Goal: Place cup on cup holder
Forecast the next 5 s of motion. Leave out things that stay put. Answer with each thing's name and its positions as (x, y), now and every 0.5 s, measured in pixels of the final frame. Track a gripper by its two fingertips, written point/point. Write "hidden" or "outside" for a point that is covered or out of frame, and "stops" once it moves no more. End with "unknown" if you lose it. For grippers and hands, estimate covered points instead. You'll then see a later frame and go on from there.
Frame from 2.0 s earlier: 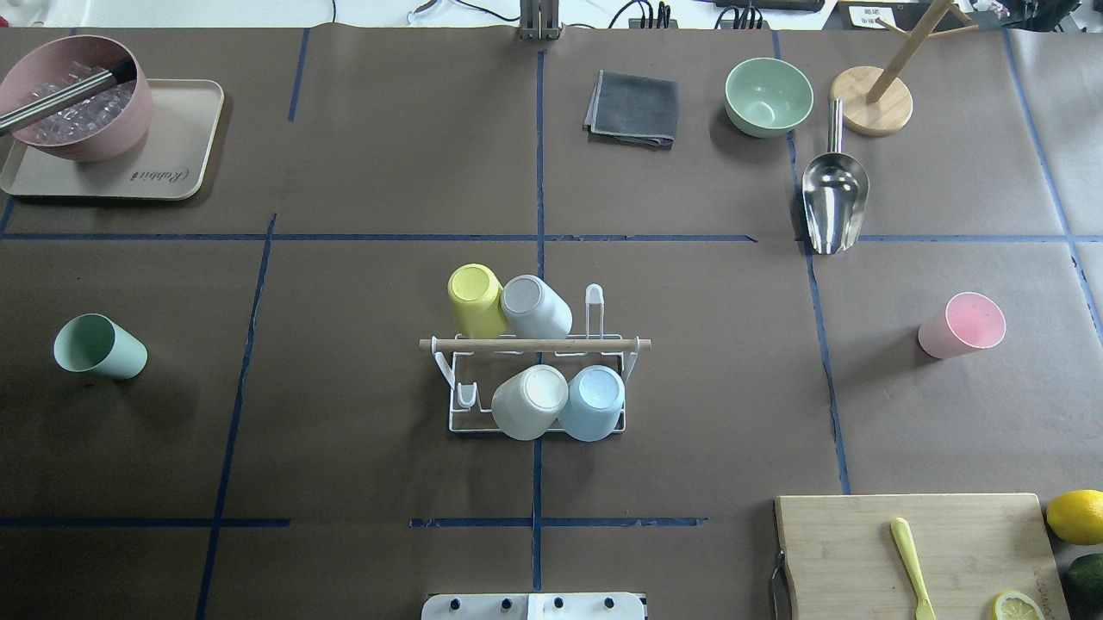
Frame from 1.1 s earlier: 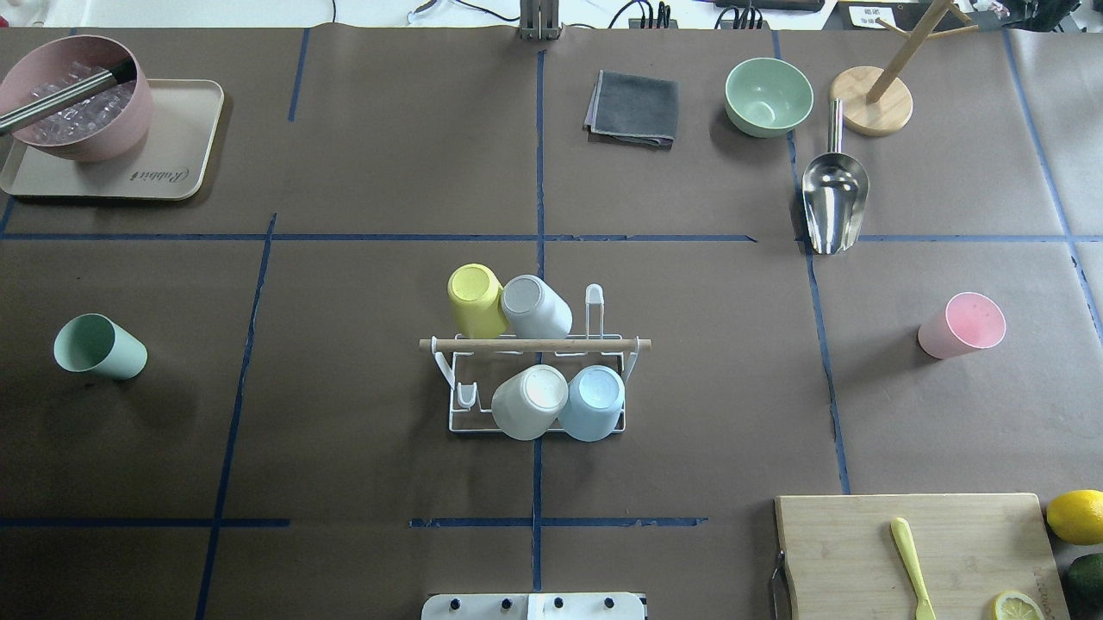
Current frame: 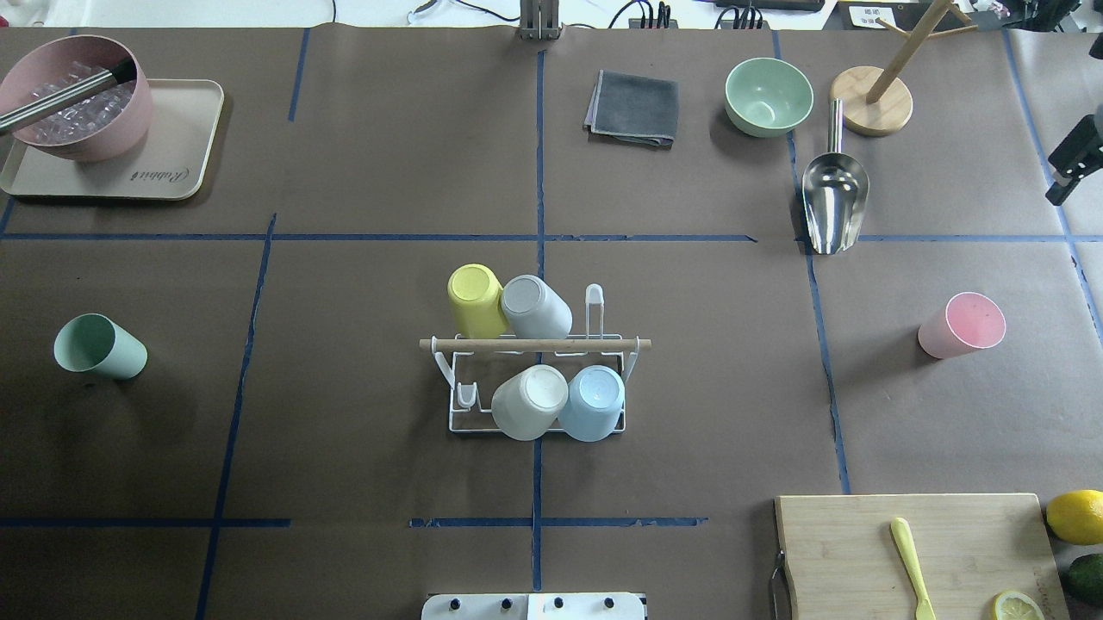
pink cup: (962, 325) (962, 325) (962, 325) (962, 325) (962, 325) (962, 325) (962, 325) (965, 324) (964, 306) (961, 277) (957, 249)
robot's left gripper: outside outside outside/(32, 158) (41, 194)/(107, 216) (62, 245)/(128, 265) (101, 256)/(164, 275) (93, 270)/(152, 288) (94, 275)/(154, 290) (95, 280)/(155, 293) (79, 303)/(144, 312) (83, 326)/(150, 332)
robot's right gripper: (1052, 204)/outside (994, 224)/(1061, 225) (959, 257)/(1024, 257) (942, 287)/(1003, 286) (928, 303)/(988, 303) (921, 312)/(979, 311) (914, 326)/(972, 324) (918, 338)/(974, 334) (929, 342)/(972, 339) (943, 302)/(986, 299) (934, 258)/(974, 252)

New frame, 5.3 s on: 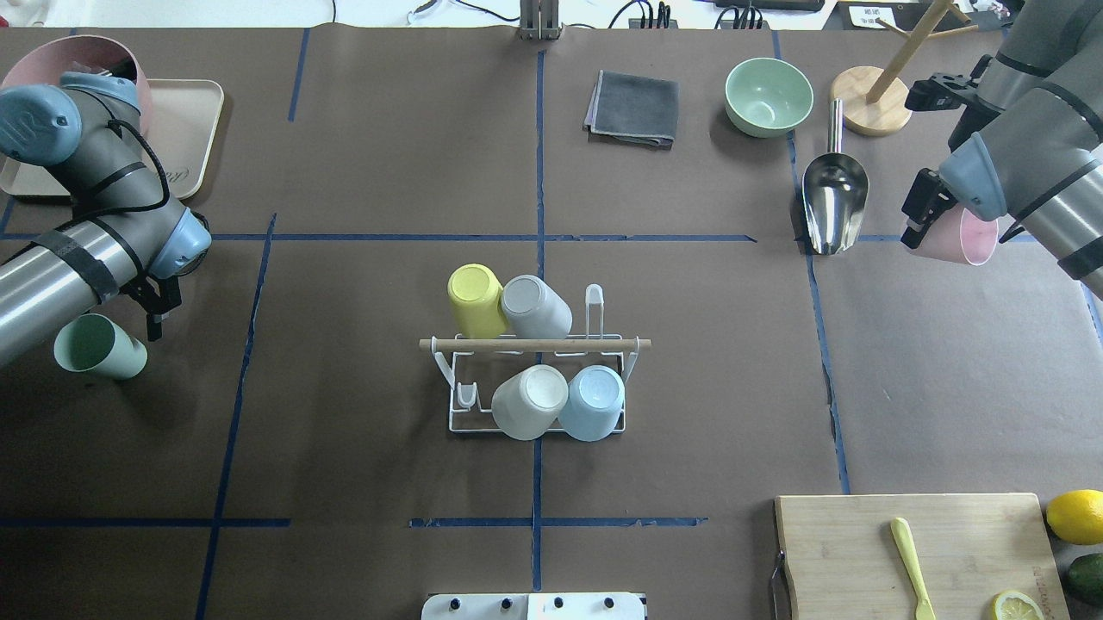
pink cup: (955, 234) (921, 201) (891, 173) (860, 160) (832, 145) (801, 129) (763, 118) (719, 116) (644, 156) (609, 183) (585, 207)
mint green cup: (100, 346) (100, 346) (100, 346) (100, 346) (88, 306) (92, 246) (124, 196) (157, 153) (192, 145) (256, 139) (323, 134)
robot's left gripper: (84, 333)/(151, 339) (81, 346)/(148, 352) (72, 357)/(140, 363) (77, 366)/(129, 370) (77, 330)/(130, 333) (65, 250)/(115, 258) (115, 189)/(153, 208) (157, 147)/(184, 175) (191, 140)/(212, 174) (250, 104)/(274, 143) (325, 117)/(359, 152)
robot's right gripper: (909, 246)/(943, 239) (882, 220)/(907, 204) (853, 190)/(870, 167) (823, 184)/(829, 155) (800, 170)/(802, 135) (778, 145)/(784, 108) (756, 118)/(767, 79) (678, 126)/(696, 88) (599, 177)/(620, 134) (576, 215)/(595, 162) (552, 233)/(570, 179)

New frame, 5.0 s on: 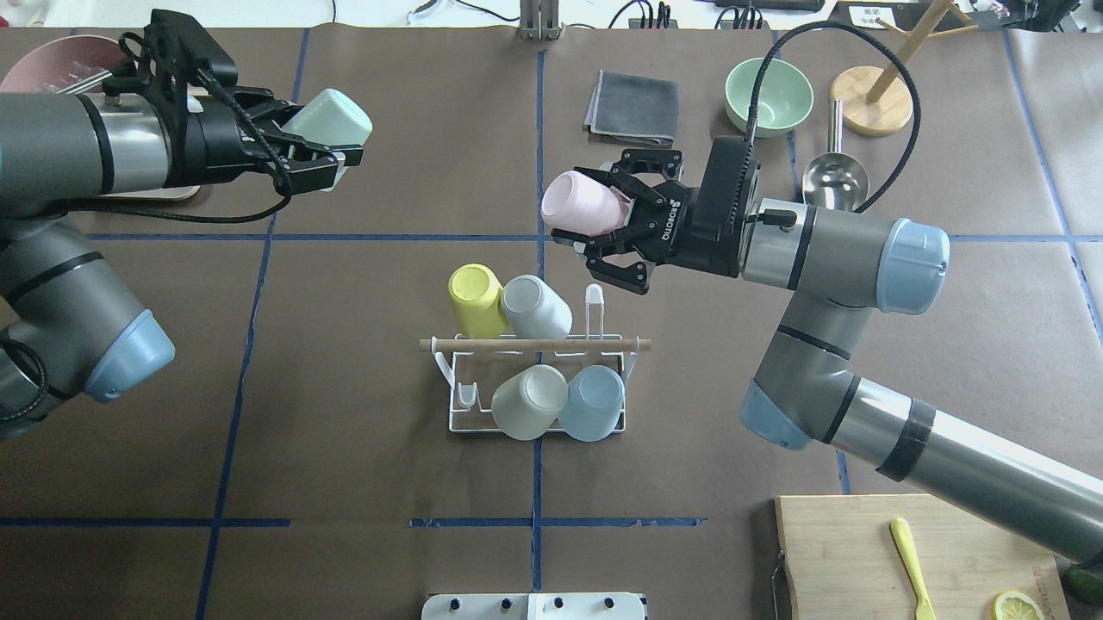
pink cup: (586, 205) (576, 235) (572, 267) (577, 276) (581, 278) (590, 291) (595, 301) stops
mint green cup: (324, 134) (322, 133) (376, 232) (399, 296) (417, 331) (434, 353) (450, 359) (461, 370) (463, 378) (462, 388) (463, 407)
robot's left gripper: (325, 117)/(358, 153) (325, 109)/(362, 143) (388, 206)/(422, 247) (406, 269)/(437, 319) (424, 299)/(454, 351) (439, 322)/(469, 374) (459, 326)/(489, 377) (468, 339)/(496, 390) (468, 349)/(496, 399) (467, 350)/(495, 399) (453, 340)/(492, 406)
robot's right gripper: (553, 232)/(571, 177) (543, 260)/(560, 205) (542, 293)/(557, 240) (545, 300)/(559, 247) (552, 302)/(565, 249) (556, 312)/(575, 241) (556, 309)/(576, 236) (553, 293)/(574, 223) (551, 272)/(574, 206) (562, 253)/(586, 192) (581, 228)/(607, 172)

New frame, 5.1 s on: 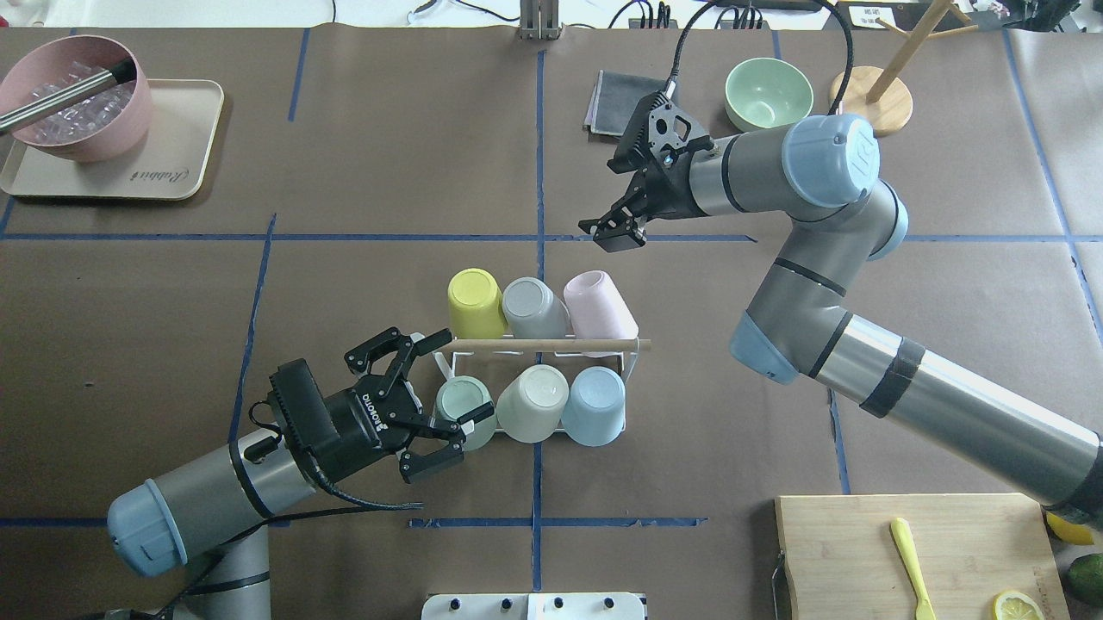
robot's left gripper: (453, 337)/(492, 404) (442, 287)/(487, 359) (396, 205)/(449, 278) (319, 156)/(369, 218) (212, 140)/(263, 188) (96, 196)/(151, 227) outside outside outside outside outside
robot's right gripper: (584, 225)/(610, 169) (627, 193)/(657, 142) (705, 188)/(743, 147) (811, 214)/(855, 186) (981, 189)/(1039, 178) outside outside outside stops

